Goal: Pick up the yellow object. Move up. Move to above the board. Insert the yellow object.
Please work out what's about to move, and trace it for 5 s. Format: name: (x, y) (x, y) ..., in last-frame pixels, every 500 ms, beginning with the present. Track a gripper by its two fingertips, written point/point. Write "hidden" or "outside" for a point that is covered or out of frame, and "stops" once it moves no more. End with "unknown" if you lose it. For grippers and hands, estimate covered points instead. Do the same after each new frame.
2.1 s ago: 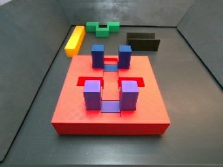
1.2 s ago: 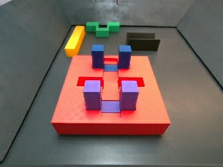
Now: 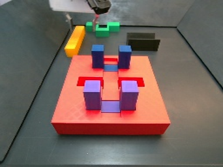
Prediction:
long yellow bar: (75, 41) (75, 41) (75, 41) (75, 41) (75, 41) (75, 41) (76, 41) (77, 40) (76, 39) (76, 35) (72, 14)
gripper: (93, 30)/(72, 29) (88, 29)/(67, 29) (86, 31)/(66, 31) (88, 37)/(68, 37) (87, 40)/(68, 39) (87, 40)/(68, 40) (82, 40)/(73, 40) (82, 39)/(73, 39) (82, 39)/(73, 38) (81, 33)/(72, 33) (79, 14)/(69, 14)

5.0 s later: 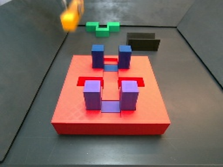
long yellow bar: (72, 14) hidden hidden hidden hidden hidden (122, 12) (132, 31) (132, 49) (121, 56) (112, 59)
gripper: (79, 14)/(69, 14) outside outside outside outside outside (128, 8)/(107, 5) (135, 27)/(115, 26) (134, 44)/(116, 43) (124, 53)/(107, 51) (118, 54)/(100, 53)

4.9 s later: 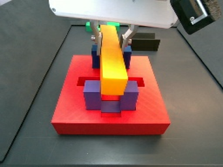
long yellow bar: (112, 58) (111, 63) (111, 64) (110, 64) (108, 64) (114, 62) (114, 65) (114, 69) (114, 70) (112, 76) (111, 79)
gripper: (118, 54)/(100, 53) (118, 58)/(101, 56) (116, 60)/(99, 59) (116, 60)/(99, 58) (115, 60)/(98, 57) (120, 58)/(103, 56) (120, 60)/(104, 58) (120, 66)/(103, 64) (120, 67)/(104, 65) (118, 72)/(102, 71) (118, 75)/(102, 74)

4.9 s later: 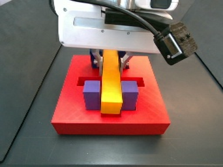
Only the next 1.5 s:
long yellow bar: (111, 79) (111, 81) (111, 83) (111, 84)
gripper: (118, 74)/(102, 73) (118, 79)/(103, 78) (118, 79)/(103, 78) (118, 81)/(103, 80)

